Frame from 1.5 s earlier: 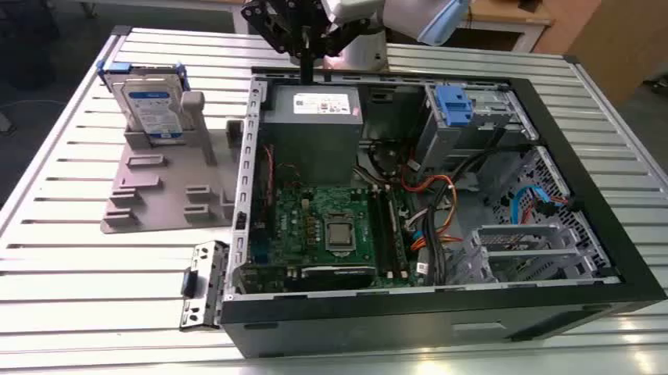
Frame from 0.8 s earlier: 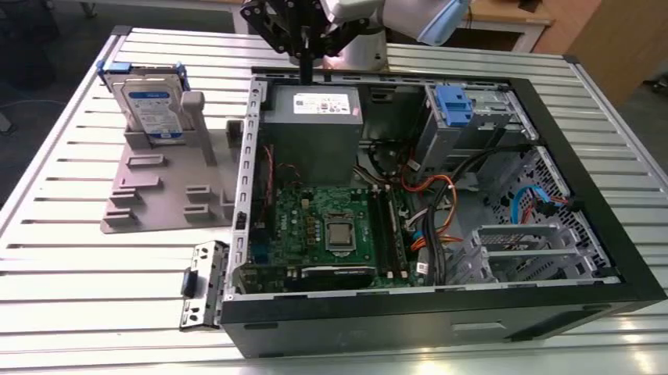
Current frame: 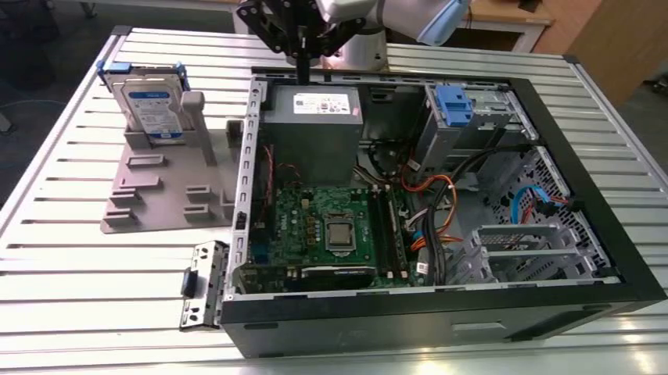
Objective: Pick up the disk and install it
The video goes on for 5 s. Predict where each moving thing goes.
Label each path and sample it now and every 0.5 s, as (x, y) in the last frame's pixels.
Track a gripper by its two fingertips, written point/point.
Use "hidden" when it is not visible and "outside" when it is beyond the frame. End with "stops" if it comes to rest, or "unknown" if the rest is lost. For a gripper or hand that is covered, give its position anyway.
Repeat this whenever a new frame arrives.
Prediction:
gripper: (305, 80)/(305, 80) (303, 80)/(303, 80) (301, 80)/(301, 80) (299, 80)/(299, 80) (298, 80)/(298, 80) (298, 80)/(298, 80) (297, 80)/(297, 80) (296, 80)/(296, 80) (293, 80)/(293, 80) (289, 80)/(289, 80) (286, 80)/(286, 80)

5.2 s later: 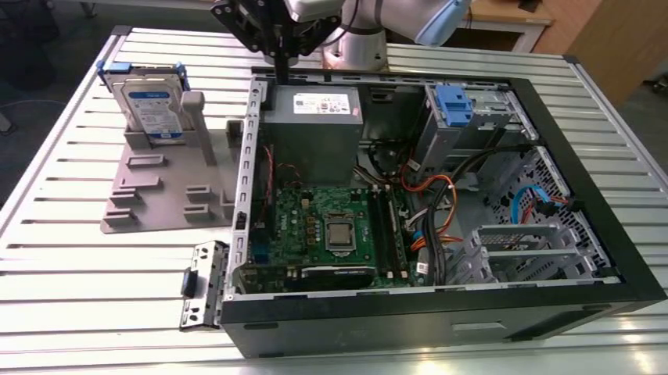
gripper: (285, 80)/(285, 80) (283, 80)/(283, 80) (280, 80)/(280, 80) (278, 80)/(278, 80) (275, 80)/(275, 80) (273, 80)/(273, 80) (270, 79)/(269, 79) (267, 79)/(267, 79) (265, 79)/(265, 79) stops

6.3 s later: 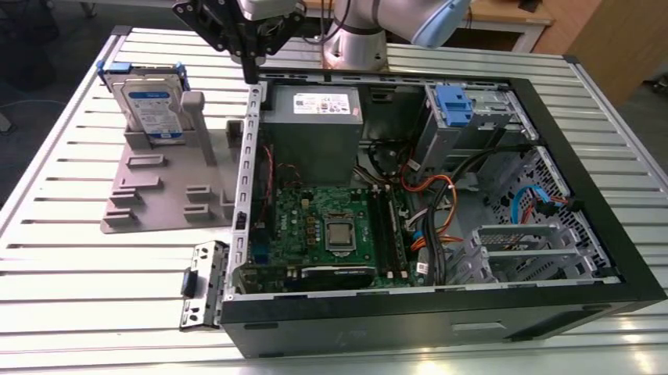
gripper: (255, 79)/(255, 79) (252, 79)/(252, 79) (248, 78)/(248, 78) (242, 77)/(242, 77) (233, 76)/(233, 76) (222, 76)/(222, 76) (216, 77)/(216, 77) (211, 79)/(211, 79) (207, 81)/(206, 81) (202, 82)/(202, 82) (197, 82)/(197, 82)

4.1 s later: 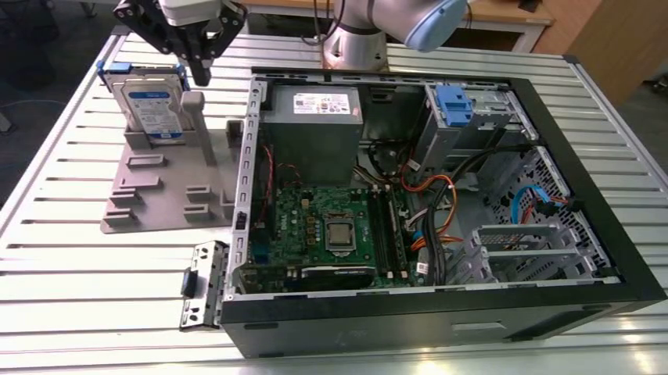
gripper: (206, 81)/(206, 81) (201, 82)/(201, 82) (196, 82)/(196, 82) (192, 83)/(192, 83) (188, 83)/(188, 83) (184, 83)/(184, 83) (180, 84)/(180, 84) (177, 84)/(177, 84) (174, 84)/(174, 84) (171, 84)/(171, 84) (167, 84)/(167, 84)

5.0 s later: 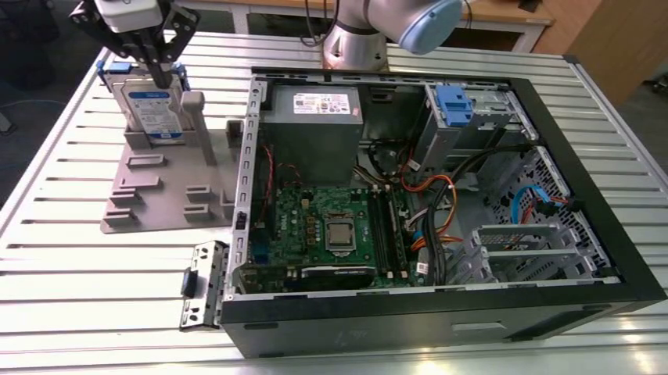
gripper: (167, 84)/(167, 84) (165, 84)/(165, 84) (163, 84)/(162, 84) (161, 85)/(161, 85) (160, 85)/(160, 85) (156, 83)/(156, 83) (149, 84)/(149, 84) (145, 86)/(144, 86) stops

